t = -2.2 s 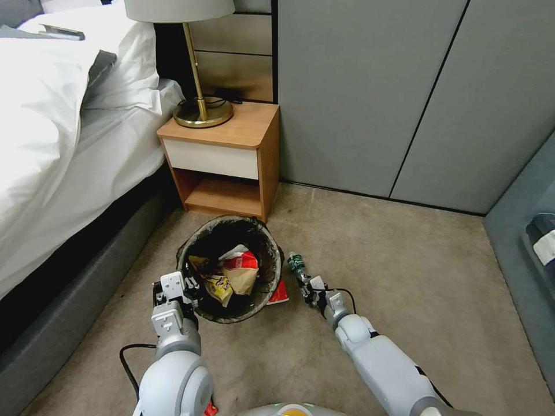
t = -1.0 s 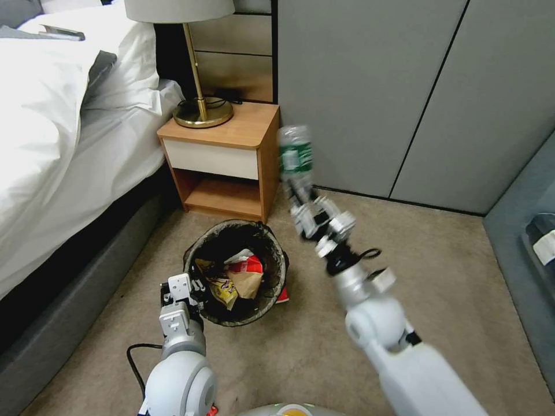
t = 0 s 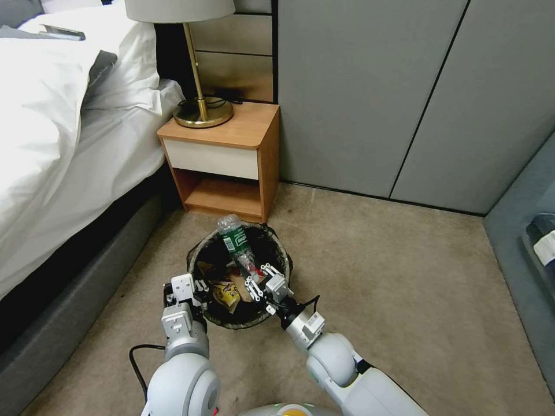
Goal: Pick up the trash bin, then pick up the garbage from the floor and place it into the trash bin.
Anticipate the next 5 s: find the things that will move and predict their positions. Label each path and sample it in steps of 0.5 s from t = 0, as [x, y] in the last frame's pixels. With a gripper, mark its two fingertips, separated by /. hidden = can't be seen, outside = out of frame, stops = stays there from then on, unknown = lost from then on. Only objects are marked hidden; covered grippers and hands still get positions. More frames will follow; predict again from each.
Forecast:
black-lined trash bin: [240, 276] [240, 272] [238, 272] [234, 273] [232, 270] [232, 269] [233, 267] [233, 266] [230, 264] [230, 267] [232, 271]
clear plastic bottle with green label: [237, 248] [233, 260] [225, 278] [221, 282] [220, 278] [221, 277] [221, 276] [221, 274] [218, 273] [219, 275] [220, 279]
flattened red paper bowl: hidden hidden hidden [266, 290] [266, 290] [275, 290] [291, 290] [304, 290] stops
small red wrapper: [209, 410] [209, 410] [209, 410] [209, 410] [209, 408] [216, 400] [227, 389] [236, 383] stops
robot's left gripper: [192, 269]/[192, 269] [192, 266]/[192, 266] [193, 268]/[193, 268] [187, 270]/[187, 269] [186, 266]/[186, 266] [186, 266]/[186, 266] [187, 266]/[187, 266] [186, 264]/[186, 264] [183, 262]/[183, 262] [184, 265]/[184, 265] [185, 269]/[185, 269]
robot's right gripper: [244, 255]/[236, 260] [252, 255]/[228, 275] [254, 243]/[220, 272] [341, 193]/[294, 208] [383, 228]/[338, 234] [377, 222]/[333, 228] [374, 221]/[330, 227] [370, 219]/[327, 226] [333, 224]/[300, 242] [305, 256]/[289, 282] [306, 265]/[292, 290]

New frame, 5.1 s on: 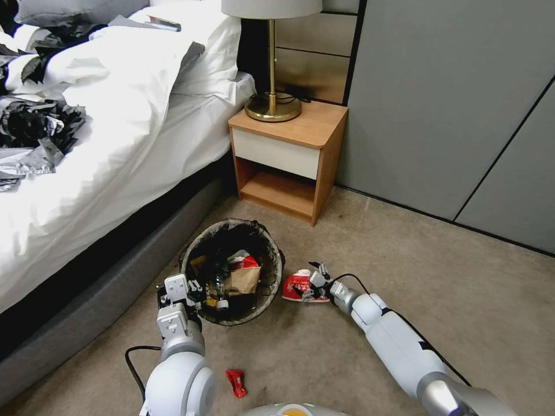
flattened red paper bowl: [305, 287] [304, 280] [298, 282] [296, 284] [304, 275] [331, 228] [301, 186] [277, 217] [254, 248] [246, 262] [247, 264]
robot's right gripper: [308, 264]/[293, 288] [315, 267]/[300, 285] [305, 276]/[299, 281] [303, 283]/[302, 284] [309, 280]/[309, 280] [357, 215]/[357, 215] [290, 207]/[290, 207] [250, 252]/[250, 253] [258, 254]/[258, 254] [260, 253]/[245, 264] [265, 245]/[234, 270]

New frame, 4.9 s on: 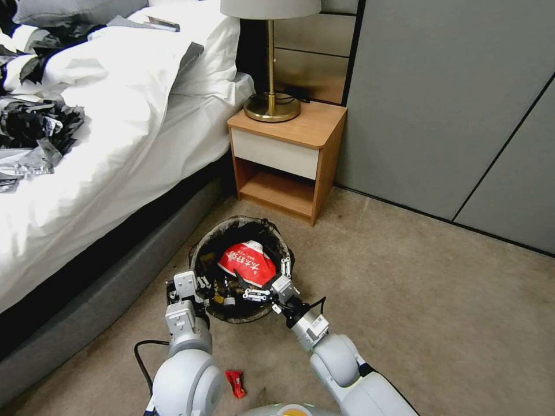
small red wrapper: [235, 384] [235, 384] [242, 381] [249, 378] [260, 374] [292, 371] [318, 374] [318, 374] [315, 337] [311, 306] [311, 309]
robot's right gripper: [265, 248]/[236, 271] [300, 201]/[256, 222] [374, 208]/[324, 216] [381, 226]/[336, 231] [382, 226]/[338, 229] [379, 224]/[334, 227] [374, 223]/[330, 228] [372, 225]/[328, 229] stops

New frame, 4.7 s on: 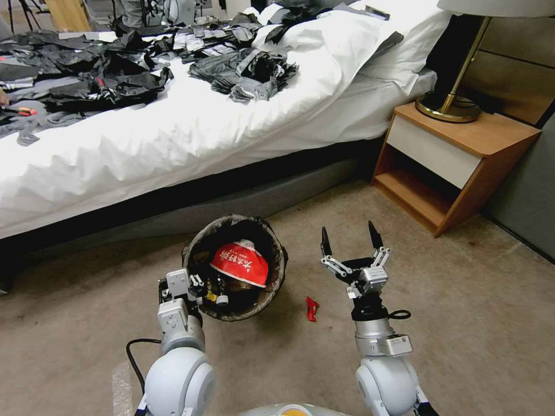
robot's right gripper: [369, 223]/[325, 229] [369, 222]/[325, 229] [369, 221]/[325, 228] [368, 221]/[323, 228] [367, 220]/[323, 227] [355, 219]/[315, 225] [340, 251]/[306, 252] [328, 288]/[297, 290] [332, 298]/[302, 300] [329, 297]/[301, 299] [330, 304]/[302, 305]

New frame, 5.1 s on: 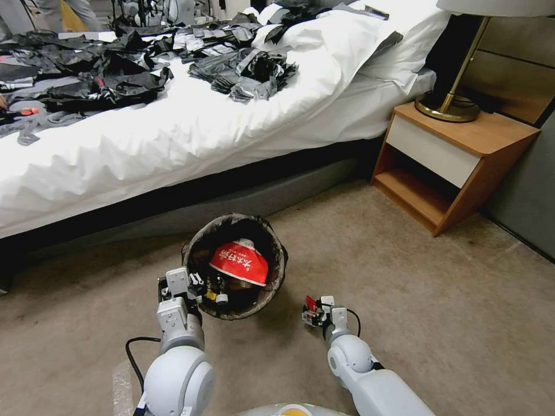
small red wrapper: [311, 309] [317, 307] [321, 306] [332, 267] [315, 228] [249, 230] [229, 258] [231, 269] [238, 292] [241, 304] [242, 303]
robot's right gripper: [331, 304]/[304, 306] [324, 305]/[312, 306] [320, 306]/[320, 306] [323, 300]/[323, 300] [328, 204]/[328, 204] [240, 231]/[240, 231] [222, 258]/[222, 258] [231, 258]/[218, 269] [241, 254]/[211, 280] [273, 209]/[230, 232] [360, 226]/[315, 234]

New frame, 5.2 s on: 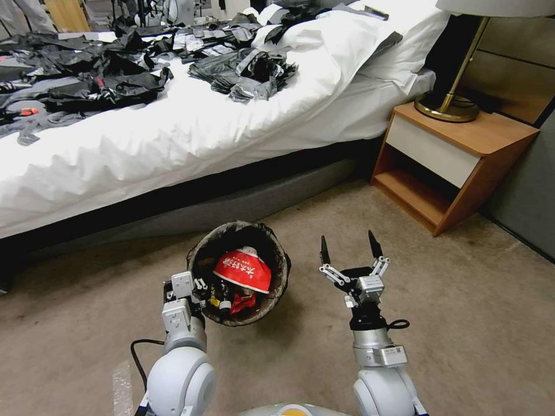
black-lined trash bin: [238, 273] [239, 273] [240, 274] [240, 275] [239, 276] [236, 275] [234, 274] [234, 275] [236, 278] [240, 293] [244, 308]
clear plastic bottle with green label: [225, 286] [227, 286] [228, 286] [229, 288] [228, 289] [226, 289] [224, 288] [224, 289] [225, 292] [230, 308] [234, 325]
flattened red paper bowl: [243, 270] [244, 270] [245, 271] [245, 272] [244, 272] [241, 272] [239, 271] [240, 271] [241, 274] [246, 290] [251, 305]
robot's left gripper: [192, 269]/[192, 269] [189, 268]/[189, 268] [192, 271]/[192, 271] [192, 272]/[192, 272] [190, 275]/[190, 274] [188, 274]/[188, 274] [185, 273]/[186, 273] [186, 274]/[186, 274] [187, 274]/[187, 274] [189, 288]/[190, 288] [196, 304]/[196, 304]
robot's right gripper: [369, 233]/[325, 238] [372, 230]/[328, 234] [372, 226]/[329, 229] [368, 226]/[324, 229] [366, 227]/[322, 231] [365, 227]/[321, 232] [362, 227]/[319, 232] [360, 228]/[316, 233] [353, 228]/[310, 235] [351, 229]/[308, 237] [353, 232]/[310, 240]

